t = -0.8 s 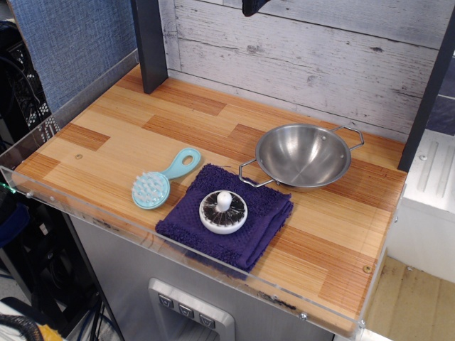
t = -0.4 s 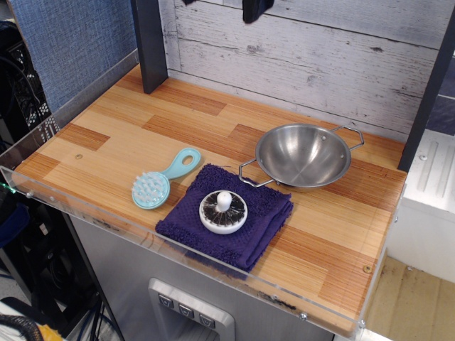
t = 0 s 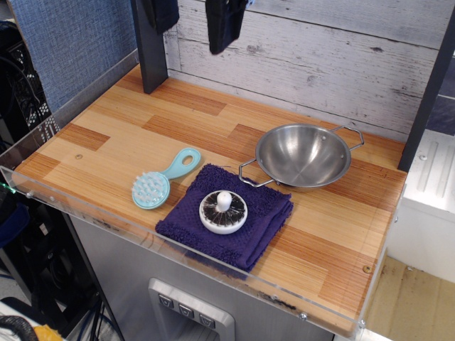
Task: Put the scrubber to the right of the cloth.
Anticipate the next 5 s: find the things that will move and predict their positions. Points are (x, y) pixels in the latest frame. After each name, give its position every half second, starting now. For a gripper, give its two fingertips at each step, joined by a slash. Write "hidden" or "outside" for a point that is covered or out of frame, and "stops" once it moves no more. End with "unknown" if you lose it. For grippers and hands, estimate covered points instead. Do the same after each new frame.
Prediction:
light blue scrubber brush: (164, 180) (164, 180) (164, 180) (164, 180) (164, 180) (164, 180) (164, 180) (162, 178) (149, 157) (201, 113) (311, 125)
black robot gripper: (160, 32)/(215, 53) (160, 79)/(207, 100) (159, 125)/(200, 146) (159, 163)/(194, 184) (158, 164)/(191, 185) (156, 166)/(187, 188) (153, 168)/(183, 190) (155, 170)/(176, 186) (144, 150)/(165, 162) (193, 102)/(223, 114) (297, 111)/(336, 126)

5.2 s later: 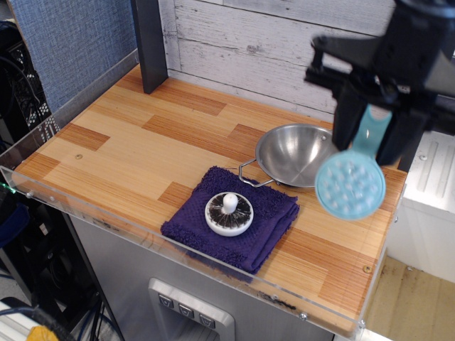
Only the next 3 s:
light blue scrubber brush: (358, 162) (321, 213) (296, 244) (312, 244) (324, 245) stops
black robot gripper: (340, 148)/(382, 164) (307, 200)/(343, 216) (287, 231)/(318, 247) (302, 231)/(332, 248) (296, 232)/(351, 259) (267, 141)/(333, 170) (239, 72)/(310, 94)

